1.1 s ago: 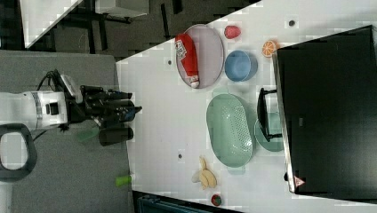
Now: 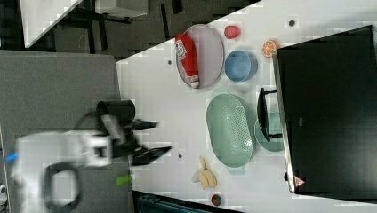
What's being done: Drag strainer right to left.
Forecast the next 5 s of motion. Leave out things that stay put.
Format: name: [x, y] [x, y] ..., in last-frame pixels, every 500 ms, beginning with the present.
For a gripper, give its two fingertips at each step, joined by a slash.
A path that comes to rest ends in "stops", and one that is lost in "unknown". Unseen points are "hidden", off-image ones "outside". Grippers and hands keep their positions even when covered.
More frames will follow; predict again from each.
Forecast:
green oval strainer: [230, 130] [229, 130] [227, 130] [218, 131] [210, 131] [201, 130] [192, 129] [182, 127] [173, 125] [166, 125] [160, 125]
black robot gripper: [158, 124]/[173, 148] [188, 114]/[197, 137] [210, 108]/[216, 130] [211, 110]/[213, 134] [203, 112]/[205, 135] [193, 114]/[195, 136] [183, 115]/[186, 136] [176, 112]/[178, 133] [169, 111]/[170, 131] [162, 112]/[163, 131] [156, 113]/[157, 131]

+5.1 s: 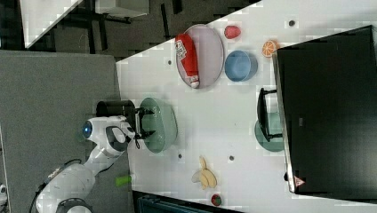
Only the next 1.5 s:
black robot gripper: [154, 113]/[156, 131] [145, 123]/[147, 142] [120, 126]/[122, 148] [92, 122]/[96, 147]

